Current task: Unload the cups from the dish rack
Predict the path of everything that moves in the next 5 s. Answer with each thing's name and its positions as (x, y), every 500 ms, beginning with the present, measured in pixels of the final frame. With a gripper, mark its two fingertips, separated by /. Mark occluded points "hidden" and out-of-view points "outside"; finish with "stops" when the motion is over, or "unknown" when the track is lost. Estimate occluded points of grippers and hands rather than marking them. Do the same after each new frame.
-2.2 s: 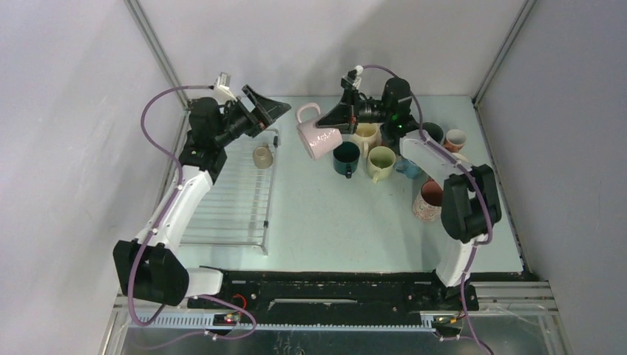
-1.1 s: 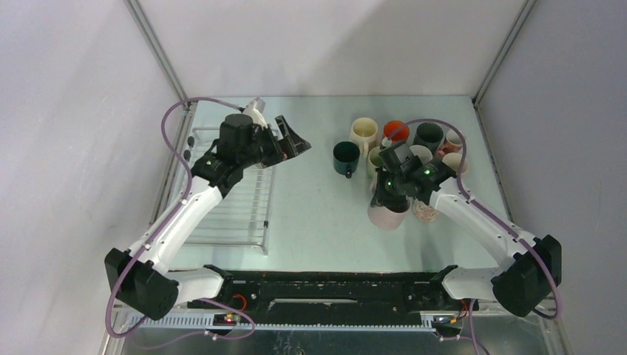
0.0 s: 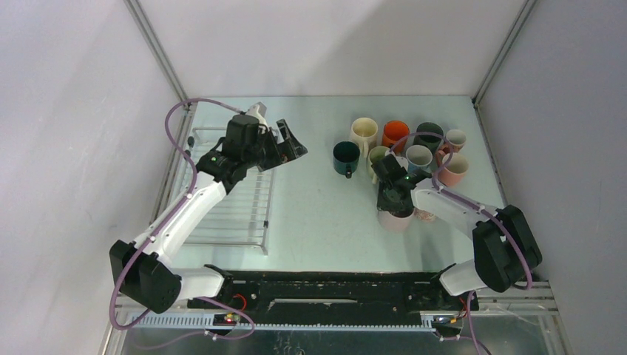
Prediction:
small beige cup: hidden hidden (263, 157) (263, 157) (263, 157) (263, 157) (262, 157) (261, 158) (259, 158) (260, 153) (278, 151)
robot's left gripper: (282, 159)/(306, 150) (277, 162)/(302, 153) (265, 158)/(291, 148) (245, 156)/(271, 145) (242, 149)/(269, 143) (247, 159)/(271, 155) (250, 155)/(270, 152) (249, 159)/(270, 156) (252, 159)/(267, 158) (253, 156)/(269, 153) (260, 145)/(276, 140)
robot's right gripper: (384, 208)/(385, 208) (384, 204)/(388, 205) (382, 199)/(396, 201) (381, 195)/(406, 199) (376, 191)/(403, 194) (376, 191)/(403, 195) (377, 193)/(404, 196) (374, 196)/(401, 198) (373, 197)/(400, 199) (366, 192)/(392, 193) (346, 179)/(370, 180)

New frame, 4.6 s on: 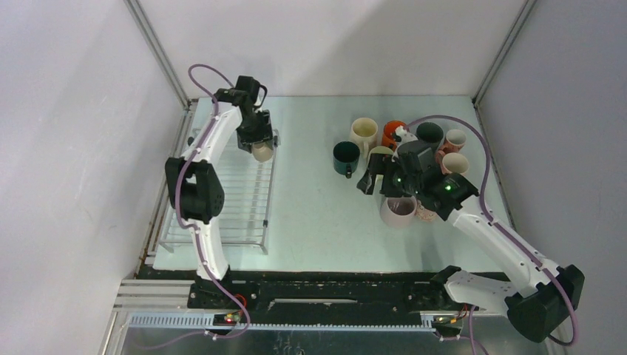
small beige cup: (262, 150) (285, 151) (307, 151) (322, 149) (329, 151) (330, 148) (333, 146) (337, 144) (343, 145) (346, 149) (349, 154)
robot's left gripper: (255, 151)/(271, 148) (268, 148)/(283, 142) (304, 156)/(318, 148) (321, 155)/(332, 144) (327, 157)/(336, 147) (330, 154)/(338, 142) (333, 150)/(339, 138) (340, 151)/(345, 139) (343, 153)/(347, 141) stops
robot's right gripper: (359, 185)/(384, 187) (337, 175)/(360, 175) (319, 163)/(337, 161) (322, 155)/(334, 154) (322, 152)/(328, 152) (323, 149)/(327, 149) (324, 146)/(327, 146) (324, 149)/(328, 149) (328, 153)/(332, 152) (335, 155)/(336, 154) (337, 155)/(338, 155)

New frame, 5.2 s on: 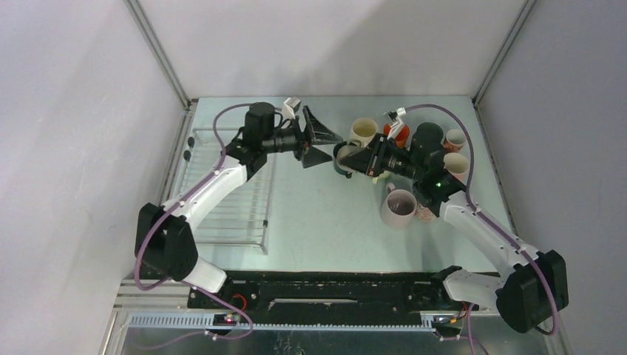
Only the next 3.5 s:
small beige cup: (351, 156) (354, 175) (364, 202) stops
robot's left gripper: (332, 158)/(341, 140) (286, 160)/(307, 149) (275, 164)/(298, 157) (276, 165)/(300, 158) (278, 166)/(302, 160) (276, 168)/(302, 165) (262, 156)/(289, 156) (254, 149)/(282, 149)
robot's right gripper: (340, 161)/(341, 161) (345, 183)/(347, 183) (355, 209)/(357, 208) (357, 211)/(359, 211) (347, 211)/(363, 208) (338, 178)/(366, 174) (360, 156)/(386, 150) (366, 156)/(392, 149)

